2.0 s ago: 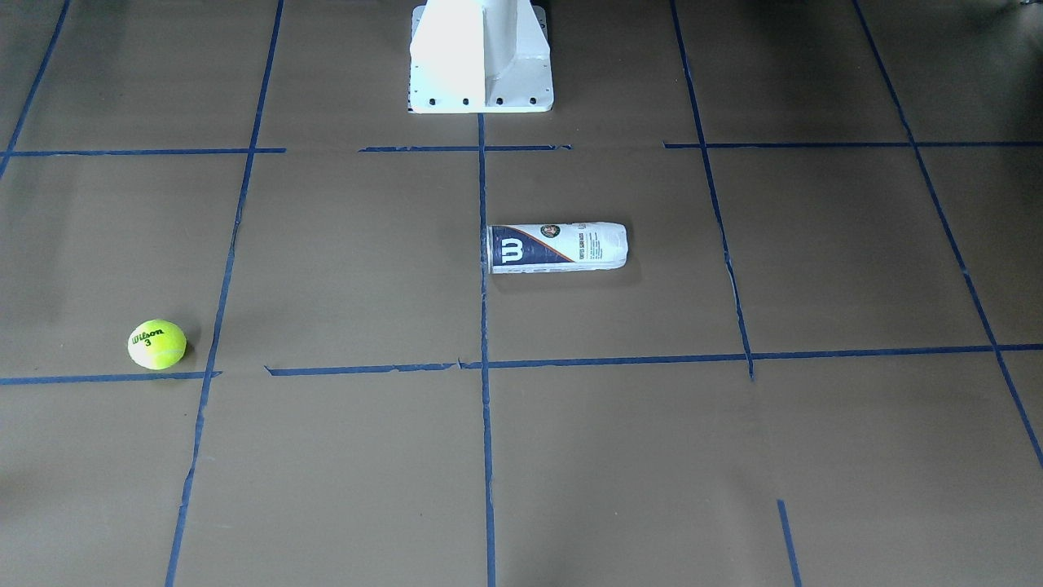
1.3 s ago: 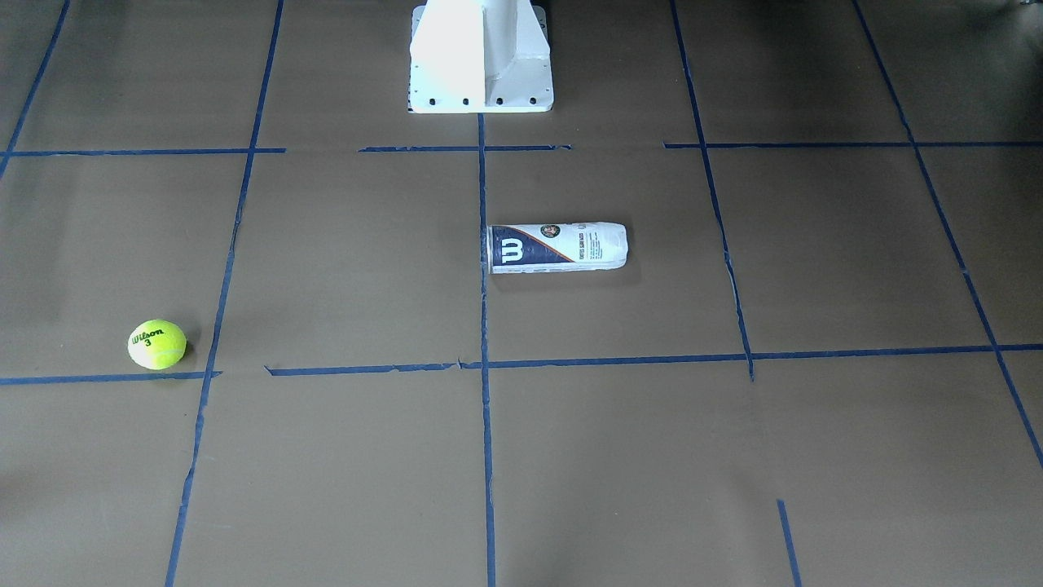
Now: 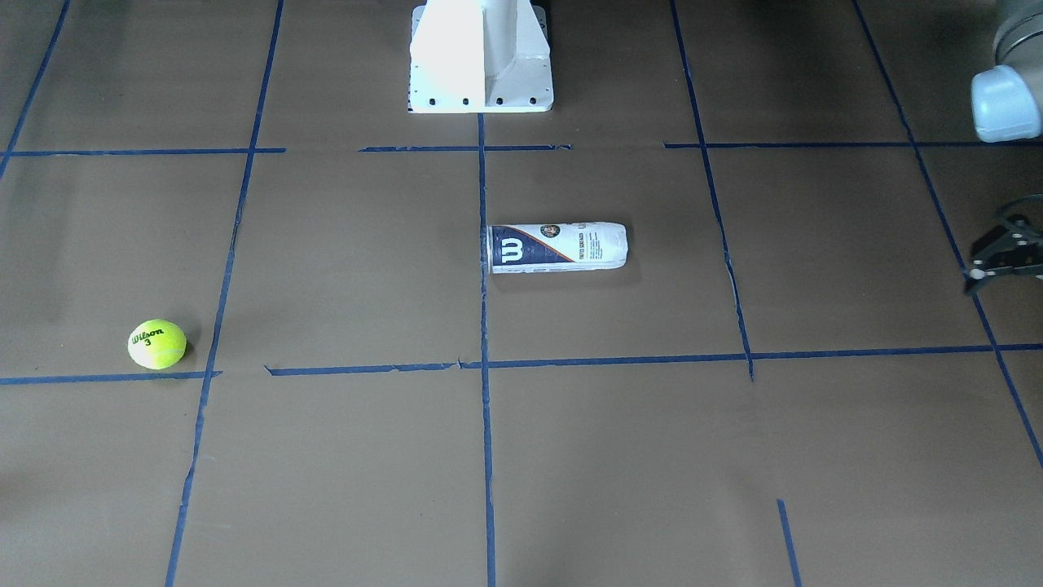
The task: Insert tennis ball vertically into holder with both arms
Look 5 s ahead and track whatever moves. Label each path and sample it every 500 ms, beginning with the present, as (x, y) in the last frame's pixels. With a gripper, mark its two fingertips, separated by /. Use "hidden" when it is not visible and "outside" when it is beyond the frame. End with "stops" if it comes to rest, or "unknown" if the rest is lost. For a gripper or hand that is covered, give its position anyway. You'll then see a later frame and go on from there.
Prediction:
white and blue tennis ball can: (557, 248) (557, 248) (557, 248) (557, 248) (557, 248) (557, 248) (557, 248) (557, 248) (556, 249) (544, 245) (494, 228)
robot's left gripper: (1018, 339)/(941, 299) (810, 338)/(752, 283) (625, 299)/(587, 249) (538, 254)/(518, 208) (524, 252)/(515, 208) (516, 257)/(509, 214) (514, 266)/(507, 224) (513, 278)/(506, 236) (514, 278)/(508, 242) (507, 276)/(501, 241) (470, 258)/(457, 220)

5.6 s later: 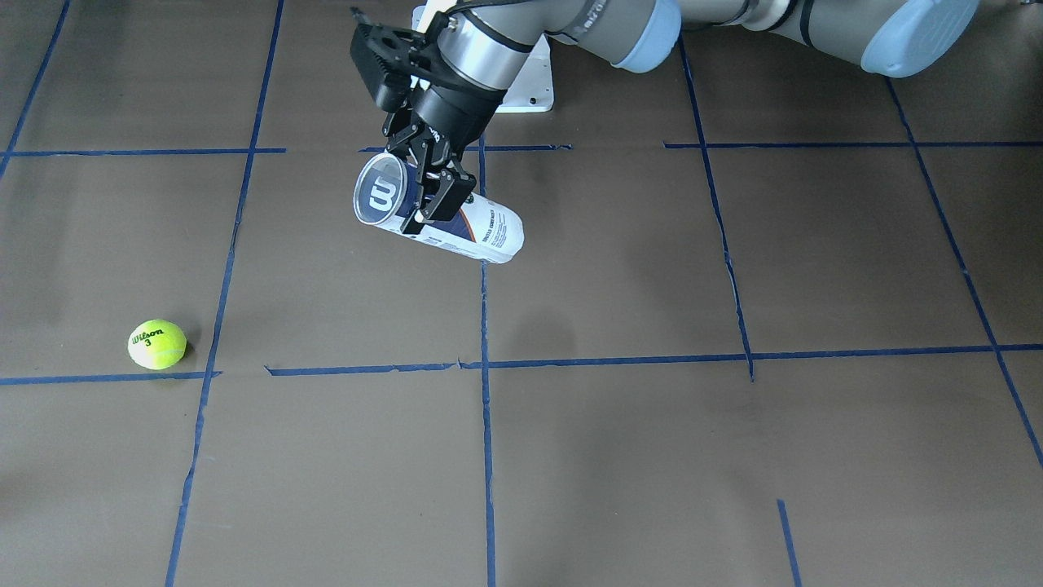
white and blue tennis ball can: (438, 209) (455, 226) (472, 244) (484, 257) stops
robot's left gripper: (409, 235)/(387, 189) (444, 226)/(422, 178) (475, 256)/(449, 207) (485, 270)/(460, 223) (486, 273)/(461, 229) (491, 279)/(461, 230) stops
robot's right gripper: outside outside outside outside outside outside (12, 309)/outside (146, 331)/(72, 354) (165, 336)/(95, 357) (182, 337)/(116, 357) (188, 344)/(128, 365)

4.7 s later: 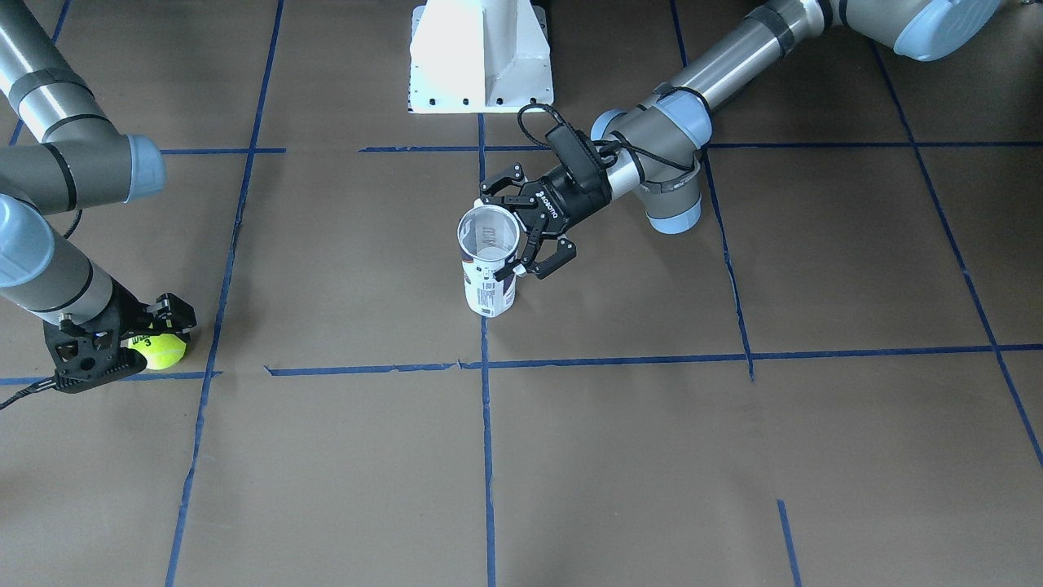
yellow Wilson tennis ball: (156, 344) (182, 330) (208, 315) (234, 300) (316, 267) (401, 233) (485, 200) (490, 235) (489, 275) (490, 292) (491, 293)
robot's right gripper: (186, 339)/(121, 359) (186, 349)/(142, 365) (202, 338)/(156, 353) (276, 298)/(226, 309) (387, 233)/(334, 241) (480, 198)/(428, 202) (520, 209)/(468, 210) (524, 212)/(462, 213) (528, 209)/(454, 210) (470, 236)/(393, 243) (289, 304)/(205, 325)

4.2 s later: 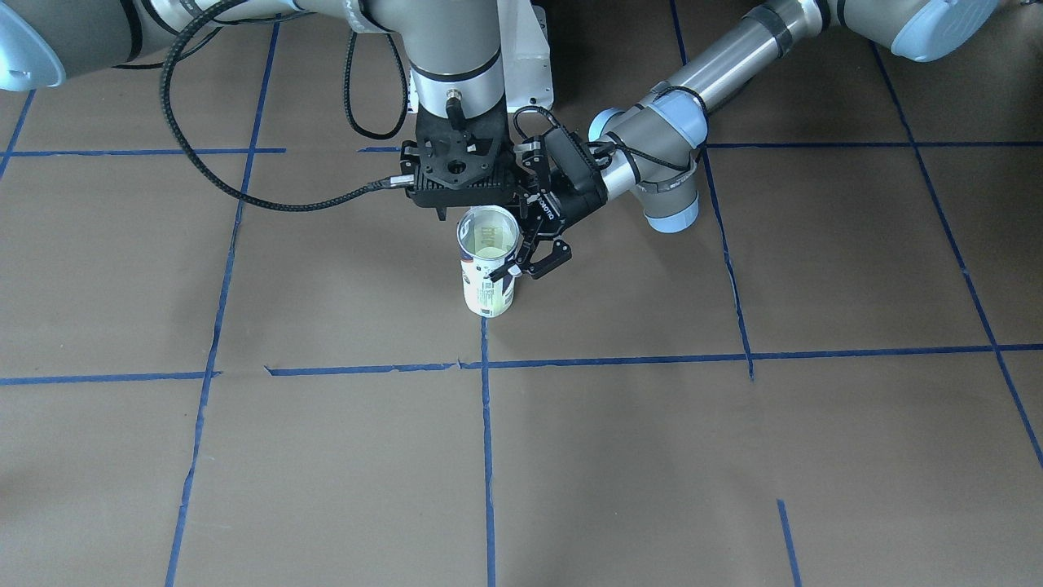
robot's right gripper: (519, 213)/(444, 216) (403, 264)/(324, 276) (193, 335)/(104, 362) outside outside outside outside outside outside outside outside

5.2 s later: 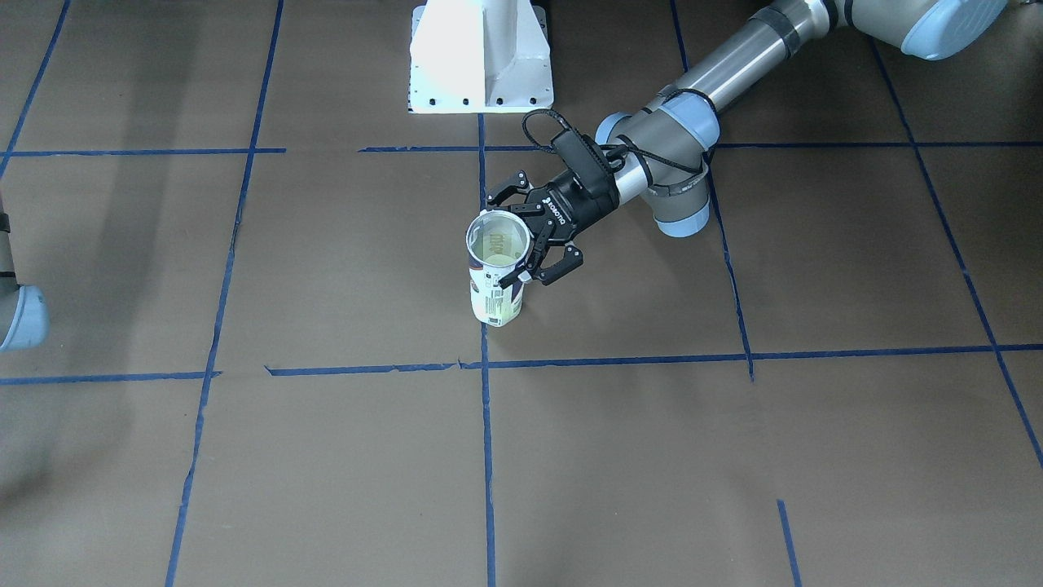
yellow printed tennis ball: hidden hidden hidden hidden (324, 212) (401, 213) (481, 214) (488, 232) (491, 251) (493, 266) (490, 268)
robot's right gripper: outside outside (16, 471)/outside (170, 313)/(104, 328) (350, 212)/(293, 222) (461, 208)/(405, 214) (513, 212)/(459, 215) (520, 210)/(468, 213) (531, 203)/(456, 209) (512, 205)/(436, 216) (436, 232)/(358, 247)

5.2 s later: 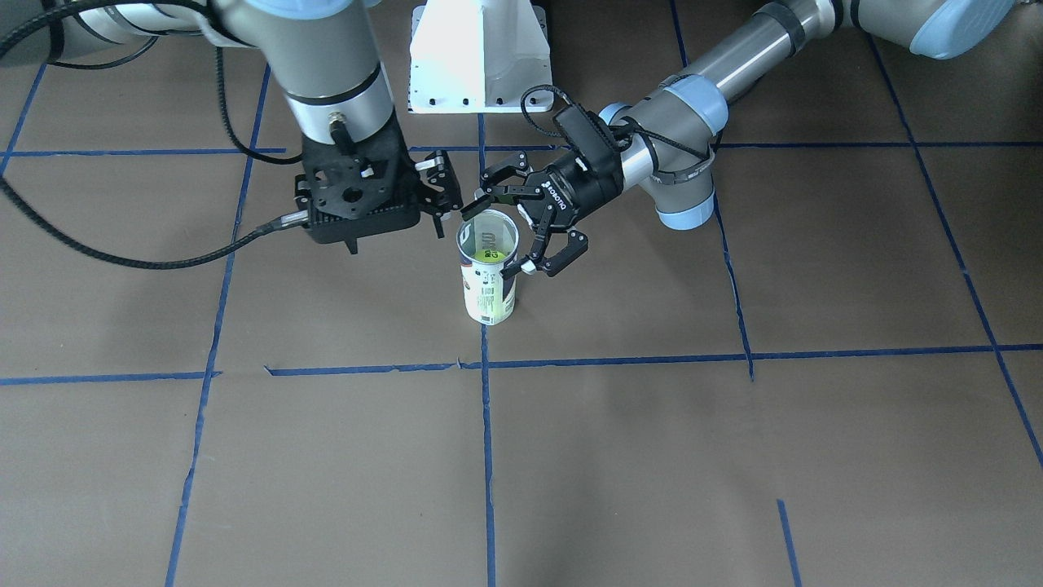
robot's left gripper: (497, 273)/(459, 217) (505, 275)/(458, 217) (584, 348)/(526, 294) (754, 408)/(681, 359) (914, 417)/(831, 379) outside/(988, 335) outside outside outside stops
robot's right gripper: (406, 244)/(326, 261) (248, 278)/(160, 305) (21, 287)/outside outside outside outside stops

